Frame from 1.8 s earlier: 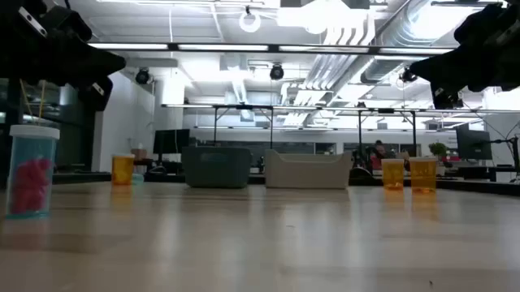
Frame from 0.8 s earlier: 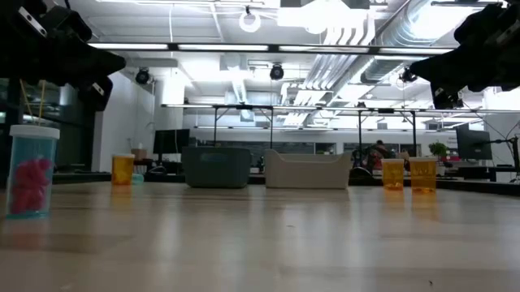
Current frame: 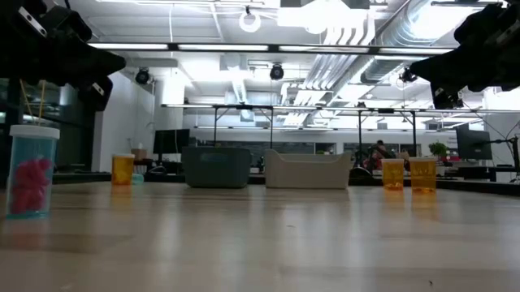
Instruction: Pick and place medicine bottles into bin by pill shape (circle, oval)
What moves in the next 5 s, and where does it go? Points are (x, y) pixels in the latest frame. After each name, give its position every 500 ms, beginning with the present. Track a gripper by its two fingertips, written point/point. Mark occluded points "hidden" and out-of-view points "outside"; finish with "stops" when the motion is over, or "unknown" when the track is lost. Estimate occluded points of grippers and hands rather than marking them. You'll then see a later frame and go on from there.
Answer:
robot's left gripper: (127, 67)/(127, 66) (127, 67)/(127, 66) (127, 66)/(127, 66) (127, 66)/(127, 66) (127, 66)/(127, 66) (127, 66)/(127, 66) (127, 66)/(127, 66) (127, 66)/(127, 66) (127, 67)/(127, 67) (127, 67)/(127, 66) (131, 28)/(131, 28)
robot's right gripper: (410, 71)/(410, 71) (410, 71)/(410, 71) (410, 71)/(410, 71) (410, 71)/(410, 71) (410, 71)/(410, 71) (410, 71)/(410, 71) (410, 71)/(410, 71) (410, 71)/(410, 71) (409, 22)/(409, 22) outside outside

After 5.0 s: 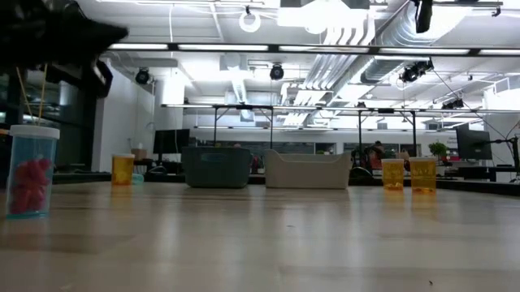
amber pill bottle with white cap: (422, 174) (422, 174) (422, 174) (422, 174) (422, 174) (422, 174) (422, 174) (418, 169) (396, 139) (371, 102) (334, 32)
robot's left gripper: (131, 28)/(131, 28) outside outside outside outside outside outside outside outside outside outside
robot's right gripper: outside outside outside (360, 16)/(365, 31) (397, 102)/(422, 108) (404, 143)/(431, 143) (406, 163)/(433, 161) (408, 171)/(436, 168) (412, 164)/(429, 163) (358, 78)/(367, 92) outside/(325, 17)

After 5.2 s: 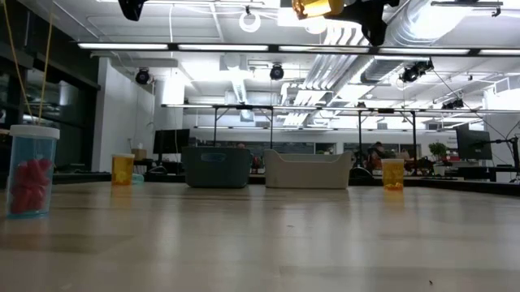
amber pill bottle with white cap: (318, 4) (318, 52) (317, 125) (319, 162) (320, 163) (321, 170) stops
robot's right gripper: outside/(324, 15) (313, 38)/(320, 51) (312, 124)/(323, 126) (312, 158)/(327, 158) (314, 158)/(330, 158) (310, 156)/(330, 157) (305, 91)/(320, 96) (339, 3)/(342, 27) outside/(345, 17) (343, 4)/(347, 29) outside/(435, 8)

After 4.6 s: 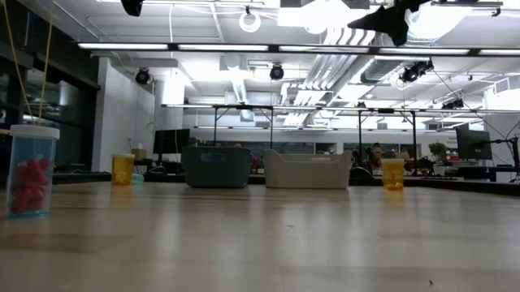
amber pill bottle with white cap: hidden hidden hidden hidden hidden hidden hidden (441, 53) (312, 0) hidden hidden
robot's right gripper: outside/(347, 24) outside/(490, 1) outside outside outside outside outside (432, 37)/(432, 52) outside outside (302, 37)/(308, 46)

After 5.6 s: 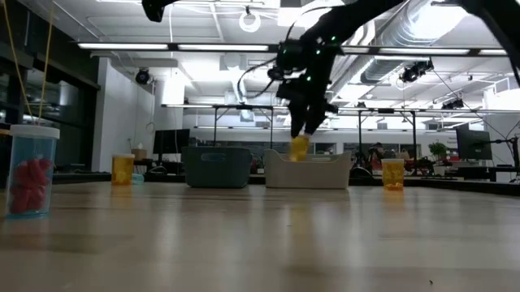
amber pill bottle with white cap: (299, 149) (301, 161) (303, 172) stops
robot's left gripper: outside outside outside outside outside outside (202, 4)/outside (163, 87)/(176, 82) (123, 132)/(144, 134) (111, 152)/(136, 156) (115, 153)/(134, 156)
robot's right gripper: (296, 138)/(305, 139) (298, 154)/(309, 155) (293, 153)/(310, 155) (292, 86)/(303, 94) outside/(325, 25) outside/(330, 12) outside/(330, 12) outside/(330, 14) stops

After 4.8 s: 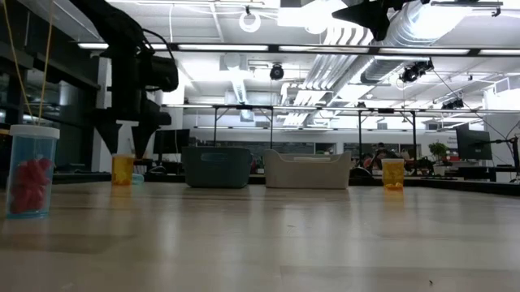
amber pill bottle with white cap: (123, 170) (123, 170) (126, 168) (127, 168) (128, 168) (129, 169) (129, 169) (129, 169) (129, 168) (137, 149) (154, 101)
robot's left gripper: (115, 152)/(138, 156) (115, 153)/(132, 156) (119, 152)/(132, 154) (127, 118)/(137, 116) (127, 123)/(139, 121) (126, 140)/(146, 138) (120, 157)/(143, 159) (123, 160)/(146, 162) (123, 160)/(138, 162) (131, 145)/(144, 143) (157, 95)/(167, 81)

